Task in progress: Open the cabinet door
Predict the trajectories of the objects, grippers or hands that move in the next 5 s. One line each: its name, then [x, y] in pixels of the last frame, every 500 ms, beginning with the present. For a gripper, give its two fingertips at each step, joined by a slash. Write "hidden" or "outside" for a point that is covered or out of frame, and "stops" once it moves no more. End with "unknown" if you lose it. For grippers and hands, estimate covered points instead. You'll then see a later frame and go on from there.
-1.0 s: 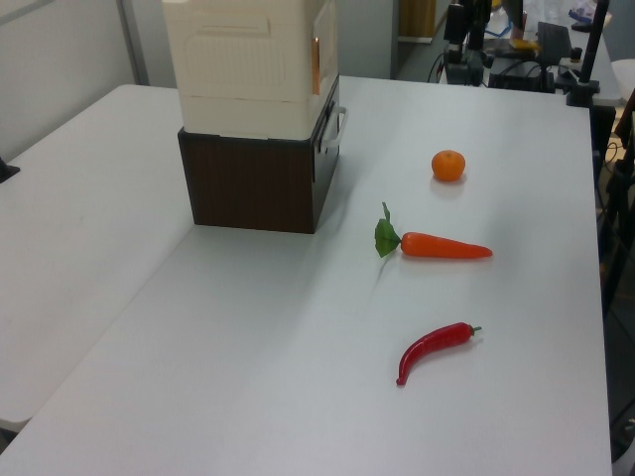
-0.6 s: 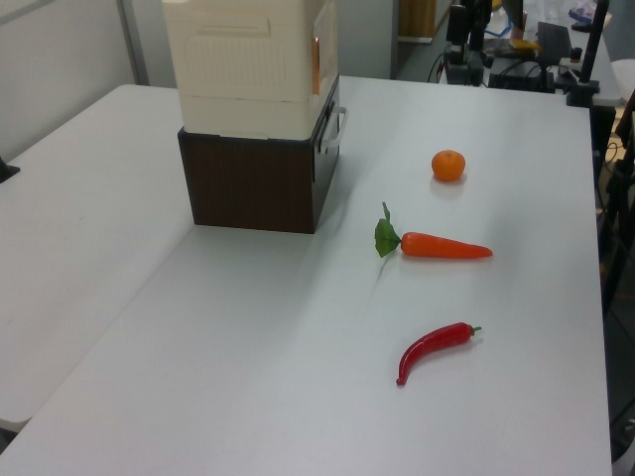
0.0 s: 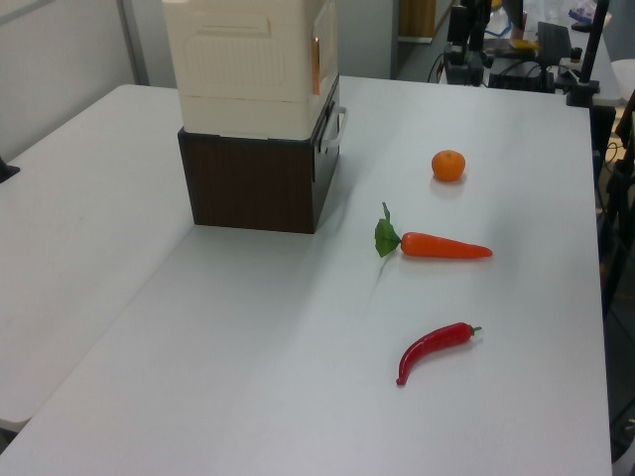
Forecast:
cream cabinet door: [324, 44] [324, 44] [324, 44] [324, 44] [324, 44] [324, 44] [324, 44] [324, 44] [325, 44] [326, 44] [341, 45]
gripper: [474, 51]/[457, 64] [470, 60]/[455, 74] [451, 65]/[438, 79] [398, 50]/[389, 61] [360, 56]/[352, 67] [337, 63]/[326, 74] [330, 59]/[320, 70] [319, 65]/[313, 73] [317, 65]/[315, 68] [321, 67]/[319, 69] [351, 68]/[349, 71]

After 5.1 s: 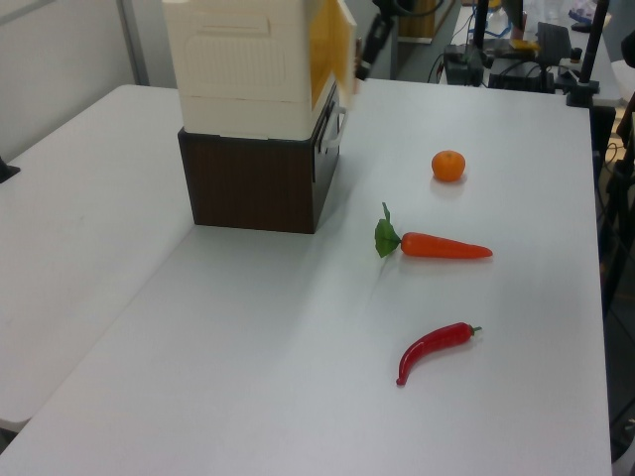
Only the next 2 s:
cream cabinet door: [343, 45] [373, 40] [388, 33] [394, 29] [395, 25]
gripper: [359, 71]/[357, 75] [427, 58]/[421, 71] [478, 42]/[471, 57] [484, 40]/[472, 55] [466, 49]/[454, 65]

